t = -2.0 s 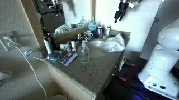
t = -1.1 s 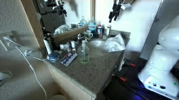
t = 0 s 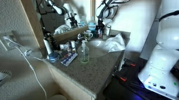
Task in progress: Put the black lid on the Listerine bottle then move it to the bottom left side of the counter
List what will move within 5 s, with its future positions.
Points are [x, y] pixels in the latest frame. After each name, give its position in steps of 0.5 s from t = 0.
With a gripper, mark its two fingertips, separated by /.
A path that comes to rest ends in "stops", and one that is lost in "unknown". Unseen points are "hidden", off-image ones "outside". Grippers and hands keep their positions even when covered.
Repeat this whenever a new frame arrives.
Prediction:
black bottle lid: [96, 35] [96, 35] [96, 35] [96, 35] [96, 34] [98, 26] [97, 18] [95, 13] [93, 14] stops
gripper: [101, 31]/[97, 33] [100, 33]/[95, 35] [99, 35]/[95, 36] [98, 36]/[96, 37] [98, 34]/[96, 35] [99, 27]/[97, 28] [98, 17]/[96, 18] [96, 12]/[94, 13] [95, 14]/[93, 15] [94, 15]/[92, 16] [94, 16]/[92, 16]

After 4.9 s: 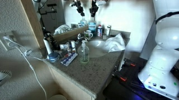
gripper: [94, 15]/[92, 16] [94, 16]/[92, 16] [96, 16]/[92, 17] [96, 17]/[91, 18] [96, 18]/[93, 19] [97, 19]/[95, 20] [95, 22]/[94, 22] [94, 23]/[93, 24] stops

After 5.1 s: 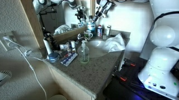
gripper: [93, 23]/[92, 24] [93, 23]/[92, 23] [93, 22]/[91, 22] [93, 22]/[91, 23] [91, 22]/[88, 23] [92, 23]/[90, 24] [93, 23]/[91, 24] [93, 22]/[91, 24] [93, 20]/[91, 22] stops

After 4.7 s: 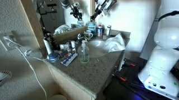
black bottle lid: [92, 18] [92, 17] [92, 17] [94, 12] [95, 8] [94, 4] [93, 3] [89, 2] [85, 2] [80, 3] [78, 5]
Listerine mouthwash bottle: [92, 27] [92, 27] [91, 26] [92, 23] [95, 20] [95, 18] [94, 17] [91, 17] [87, 18] [84, 20] [82, 22]
gripper: [93, 21]/[91, 22] [92, 20]/[91, 21] [93, 20]/[91, 20] [94, 15]/[92, 16] [96, 11]/[94, 12] [95, 8]/[93, 9] [94, 7]/[92, 8] [91, 6]/[89, 7] [85, 6]/[85, 7] [81, 9]/[81, 9] [76, 13]/[77, 13]

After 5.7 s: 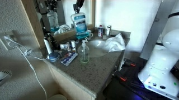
black bottle lid: [76, 7] [77, 7] [78, 7] [78, 6] [79, 3] [80, 1] hidden hidden hidden [78, 7] [81, 19]
Listerine mouthwash bottle: [80, 25] [81, 25] [82, 25] [81, 24] [82, 22] [82, 17] [81, 18] [82, 25] [82, 33] [82, 41] [84, 49]
gripper: [76, 12]/[77, 13] [79, 11]/[80, 11] [79, 11]/[79, 11] [78, 12]/[79, 12] [79, 8]/[80, 8] outside outside outside [72, 3]/[81, 2] [75, 19]/[83, 18] [78, 28]/[85, 28]

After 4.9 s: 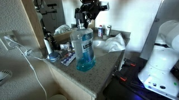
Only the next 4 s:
black bottle lid: [80, 18] [83, 26] [85, 30] [87, 33] [88, 35] [90, 35] [93, 35] stops
Listerine mouthwash bottle: [84, 48] [86, 51] [88, 54] [90, 57] [91, 57] [92, 58] stops
gripper: [77, 27]/[84, 27] [81, 33]/[87, 34] [84, 36]/[89, 37] [85, 40]/[91, 41] [85, 40]/[91, 42] [83, 38]/[95, 41] [83, 38]/[96, 40] [84, 37]/[97, 40] [85, 36]/[98, 38]

